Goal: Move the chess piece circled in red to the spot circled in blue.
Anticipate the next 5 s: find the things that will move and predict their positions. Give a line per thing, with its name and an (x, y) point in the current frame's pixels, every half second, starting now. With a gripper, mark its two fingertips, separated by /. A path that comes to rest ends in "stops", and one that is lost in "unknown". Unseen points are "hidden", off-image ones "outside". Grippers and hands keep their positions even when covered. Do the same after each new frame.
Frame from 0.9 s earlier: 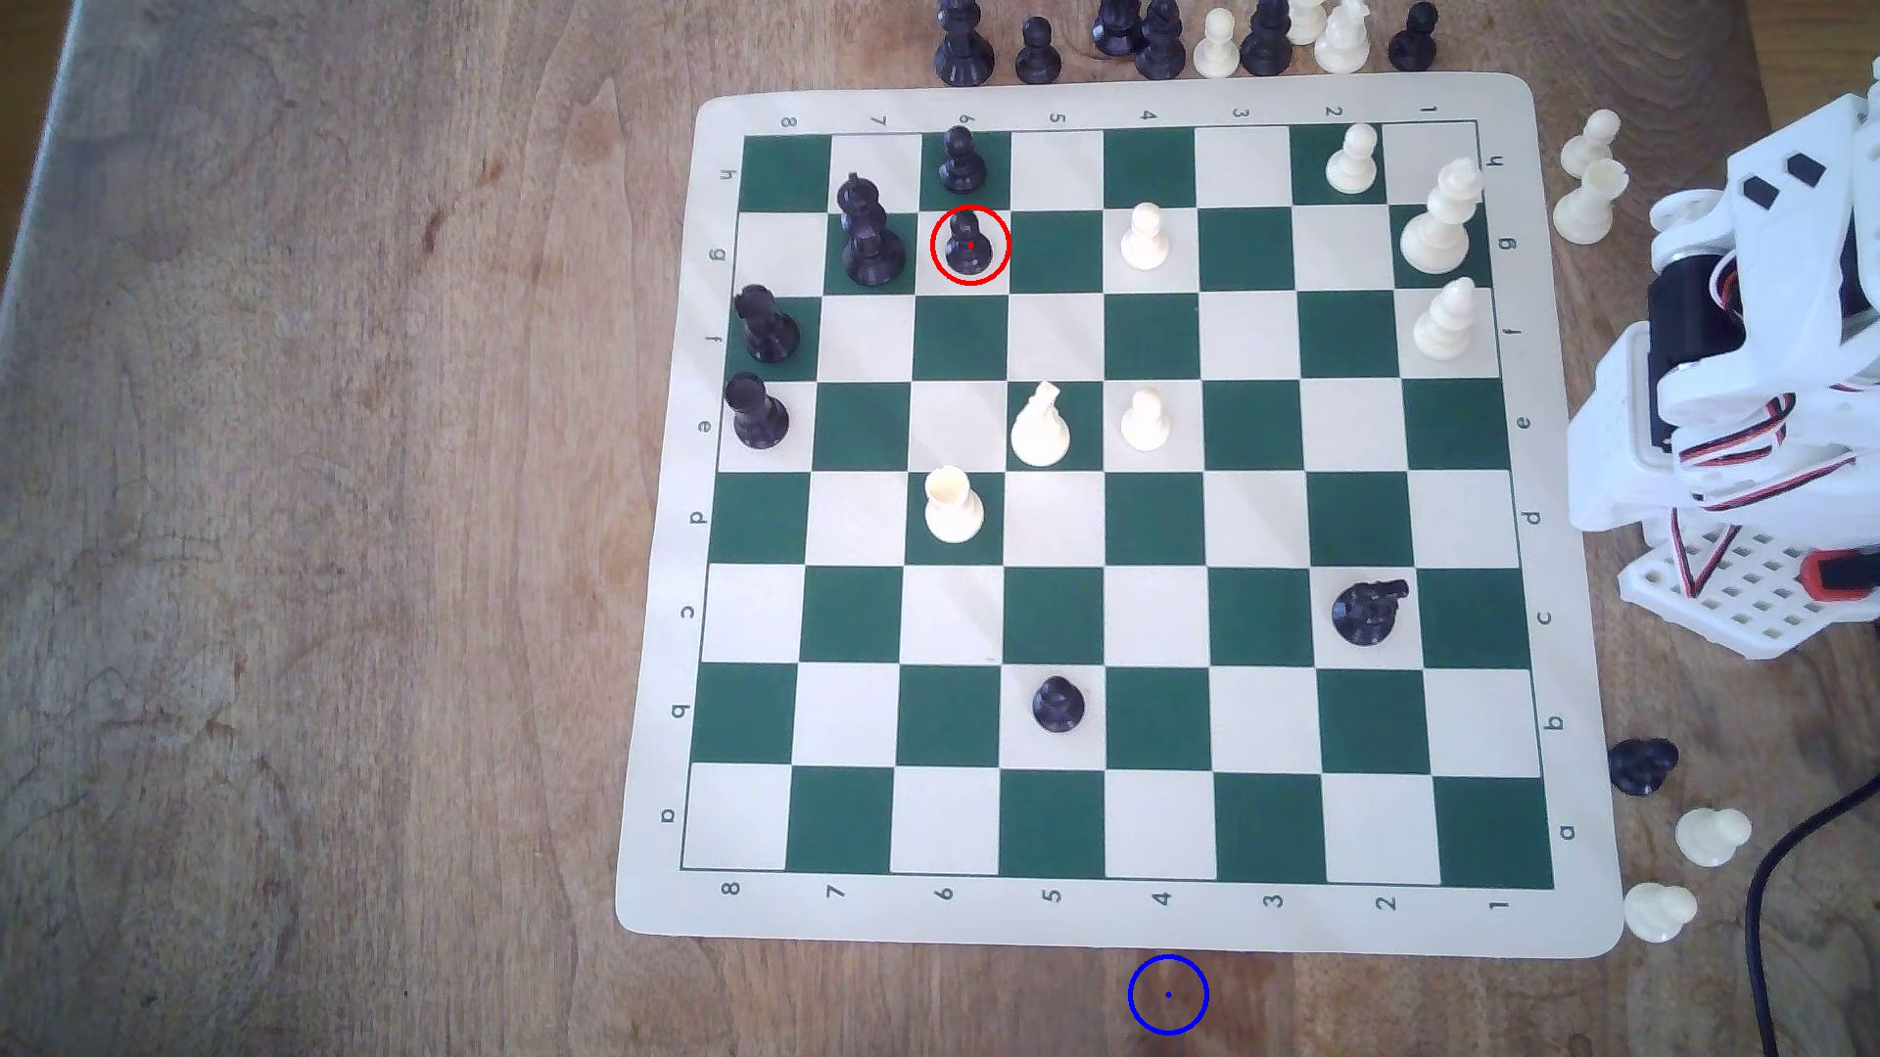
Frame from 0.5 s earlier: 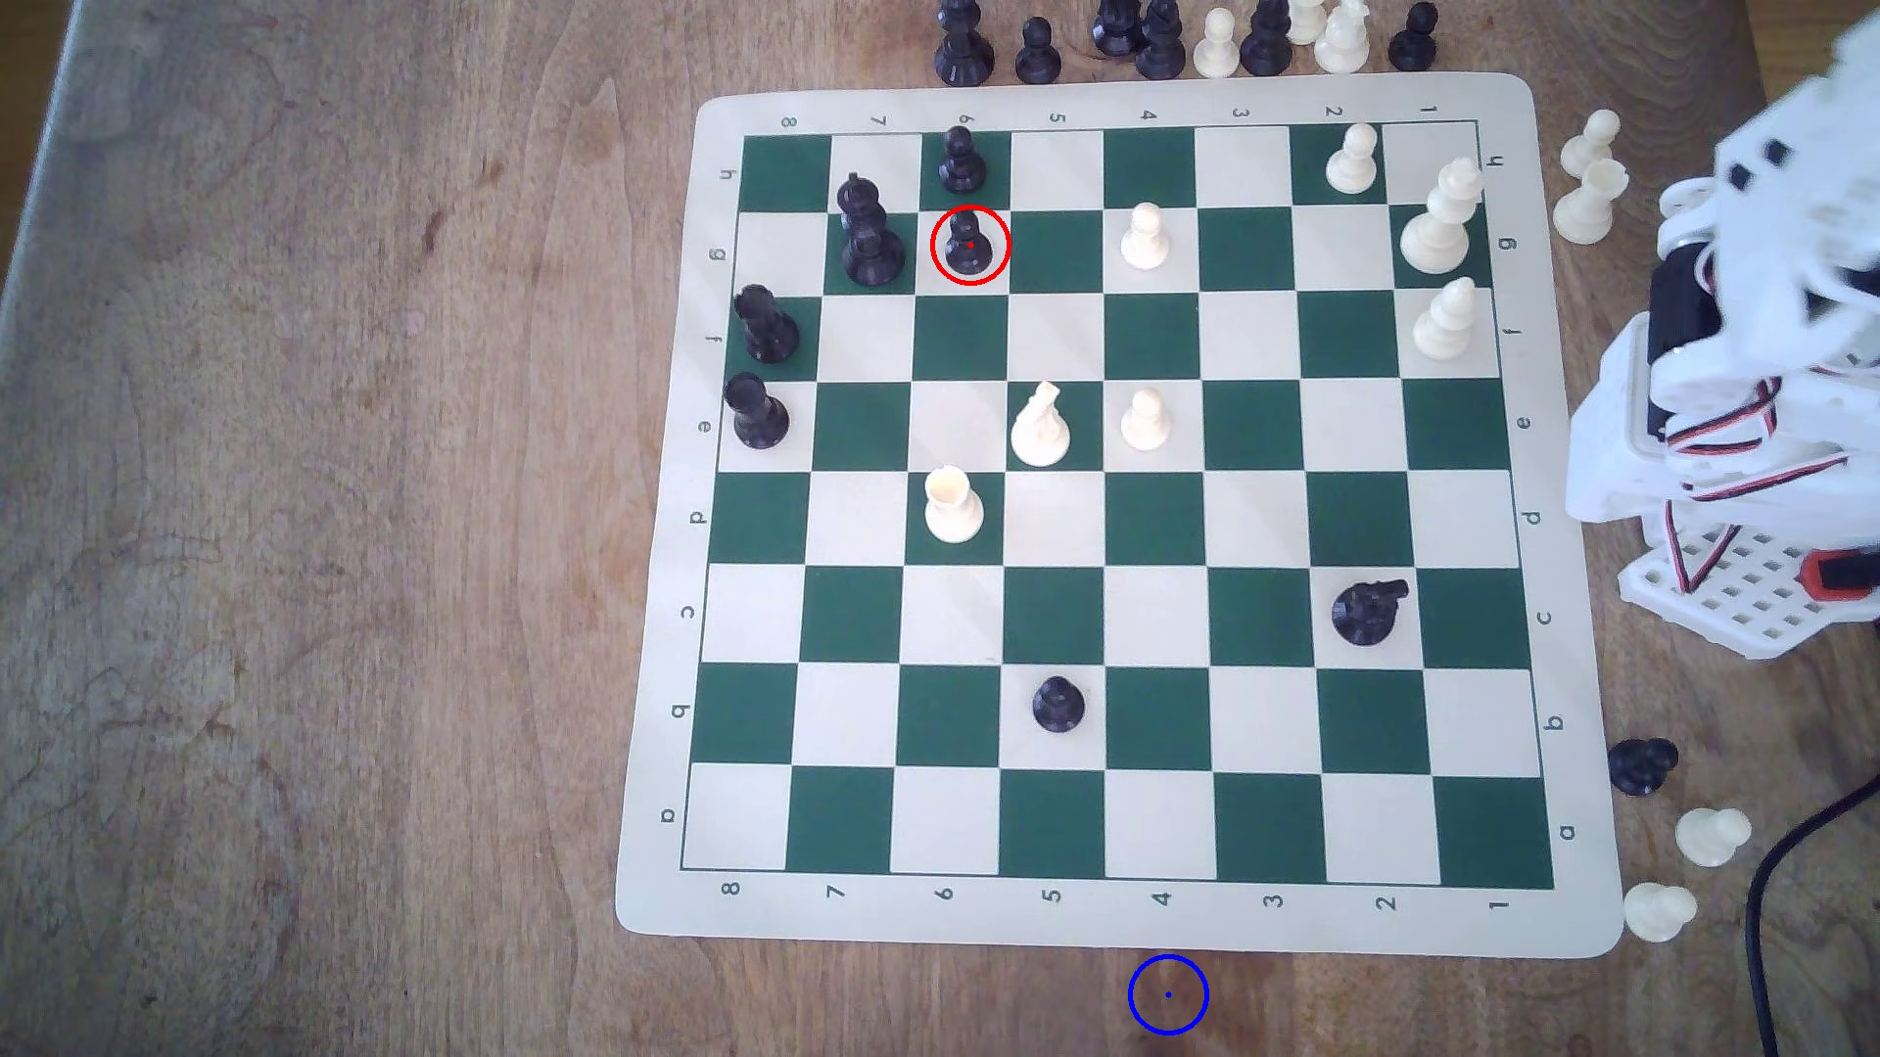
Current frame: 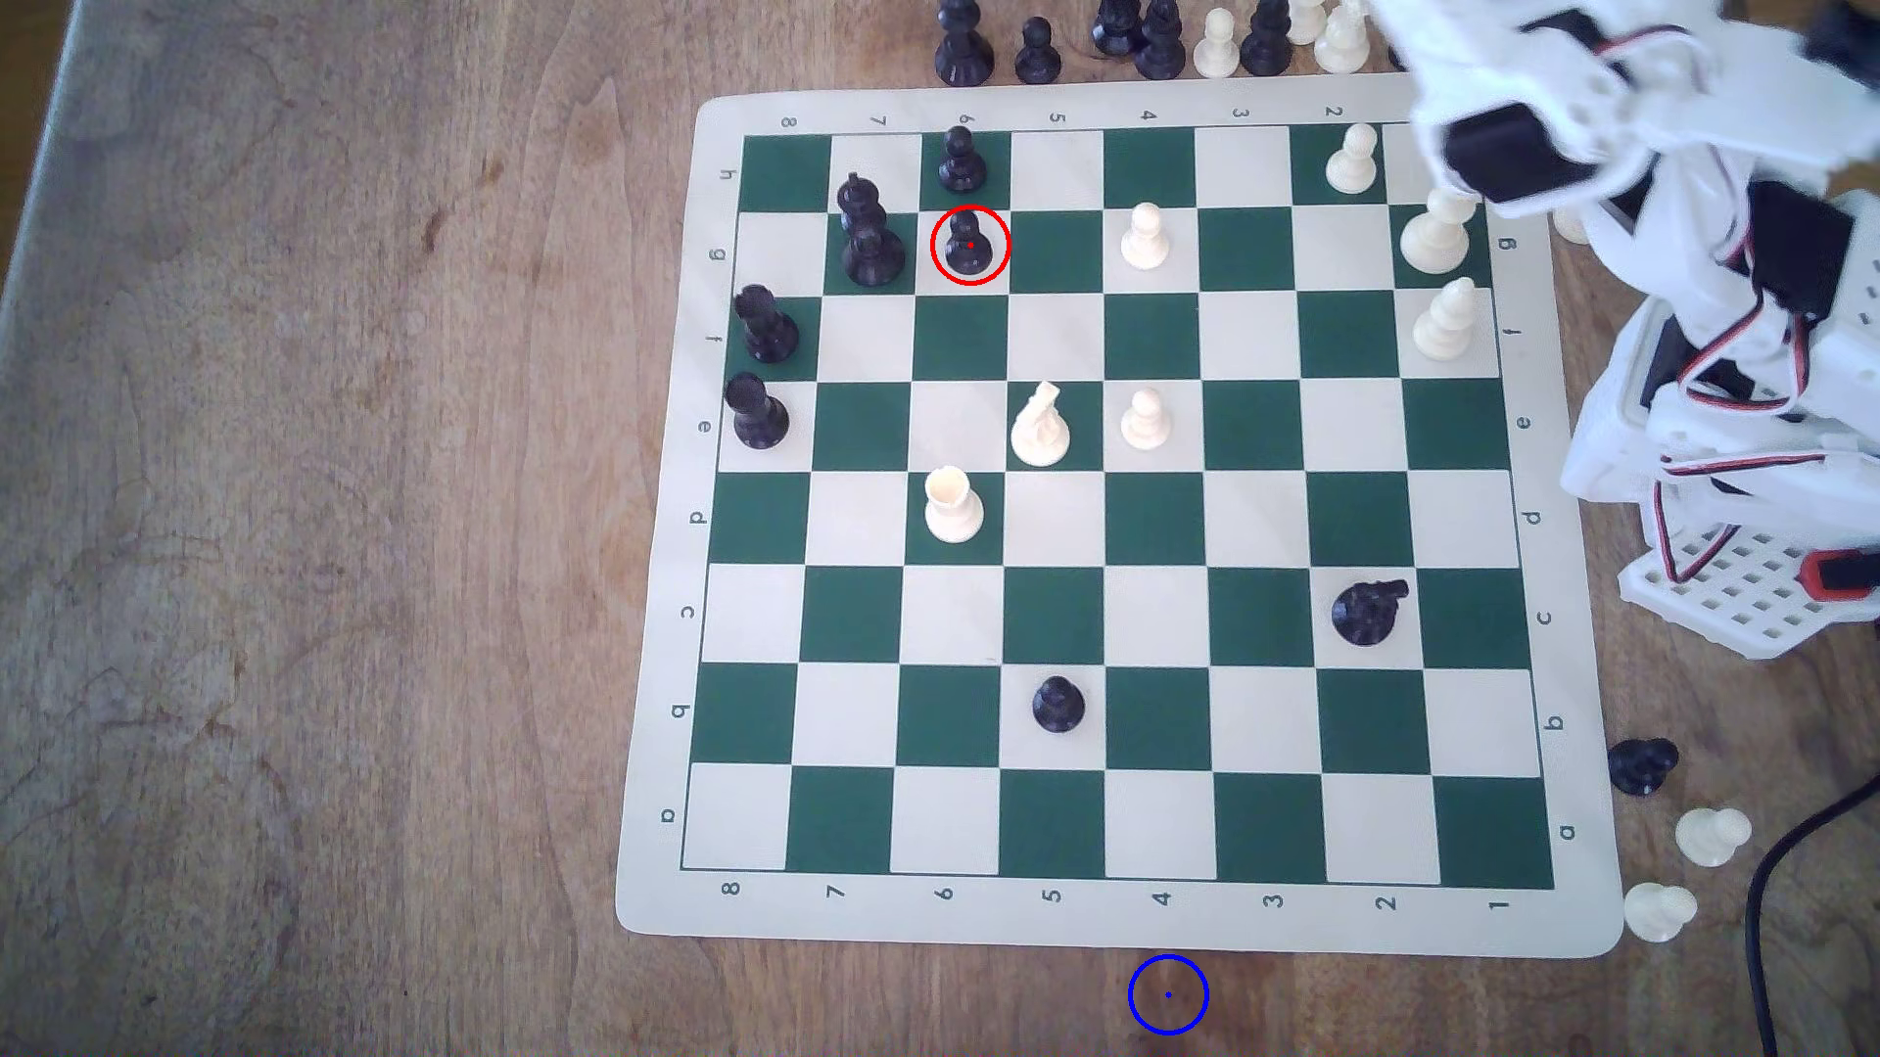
black pawn: (969, 244) (969, 244) (969, 244) (969, 244) (969, 244) (969, 244) (971, 245) (975, 251) (973, 227) (1017, 427) (1190, 807)
gripper: outside (1103, 26)/(1109, 14) (1011, 149)/(1020, 132) (971, 170)/(996, 133) (944, 206)/(967, 171) (946, 233)/(968, 199) (938, 240)/(958, 207) (941, 249)/(950, 234) (950, 252)/(957, 239) (968, 378)/(971, 361) (1183, 828)/(1173, 810)

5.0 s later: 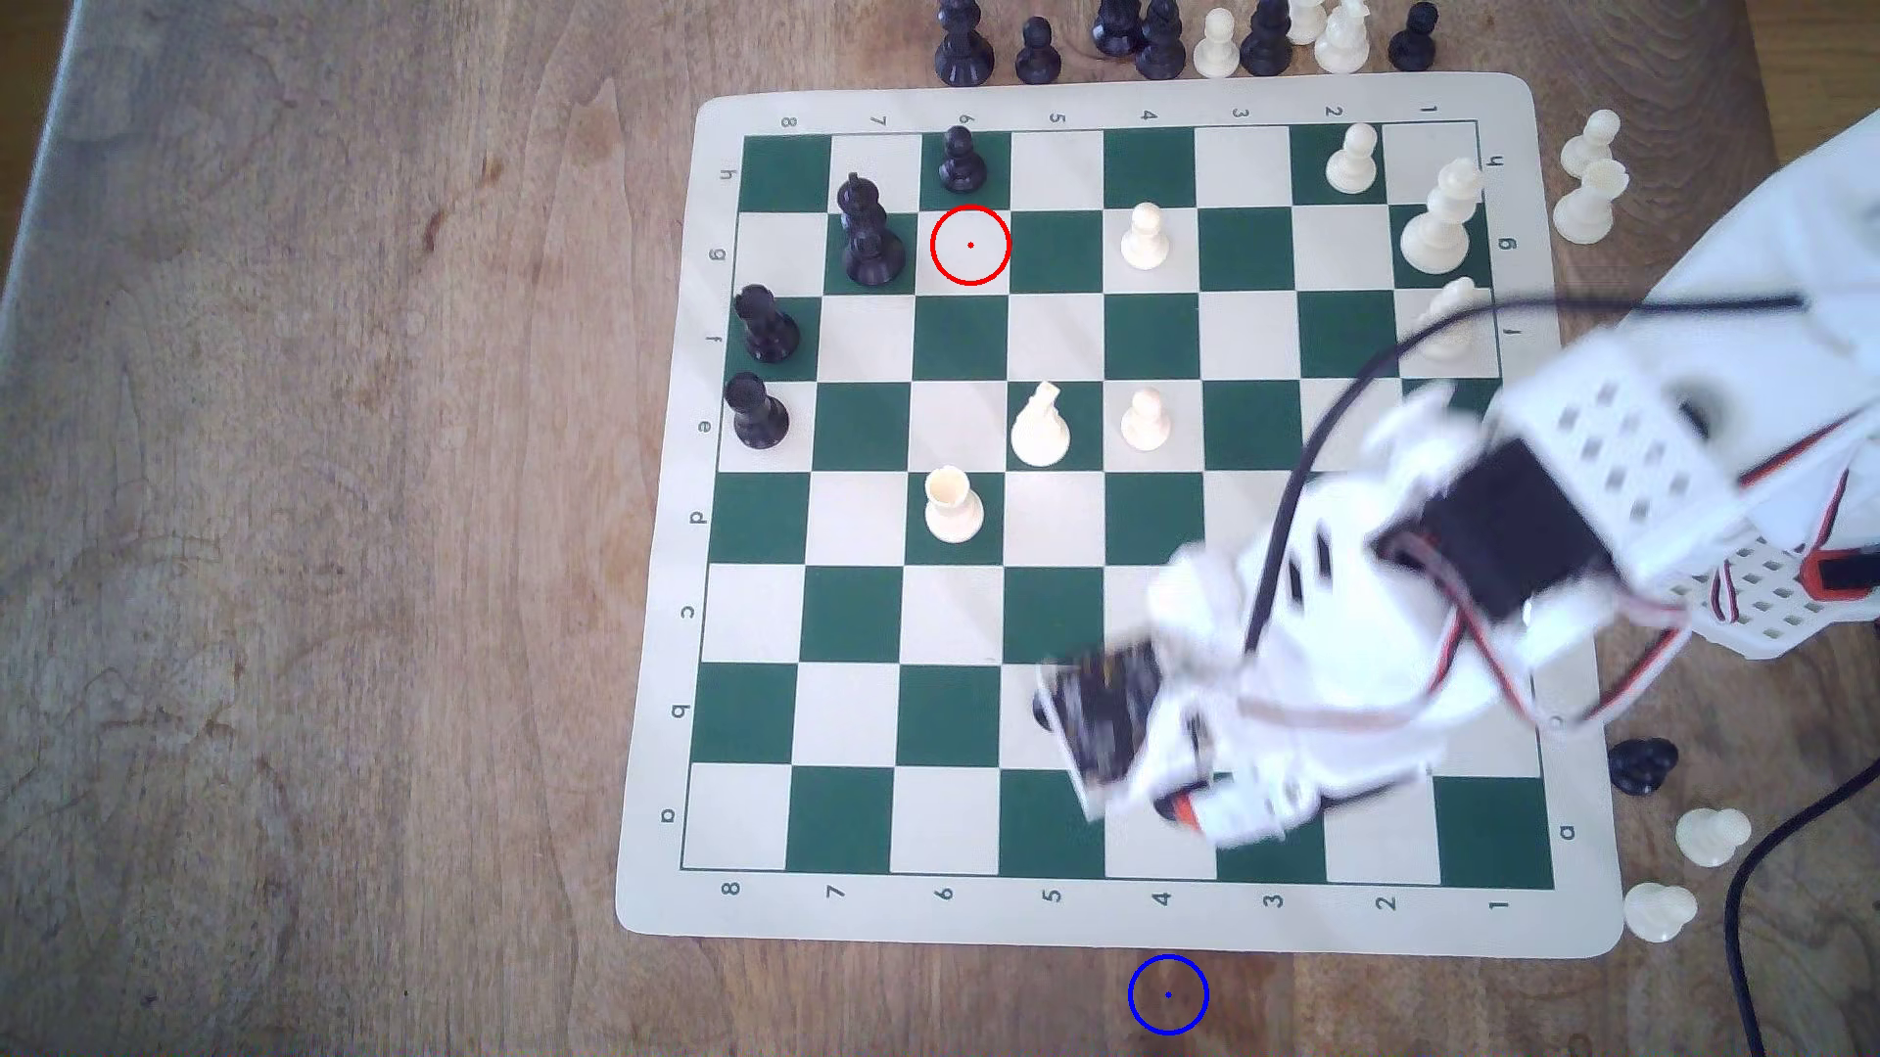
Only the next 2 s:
gripper: (1183, 828)/(1173, 810) (1190, 998)/(1177, 981) (1172, 1021)/(1160, 1005) (1169, 1041)/(1157, 1024) (1172, 1037)/(1151, 1007)

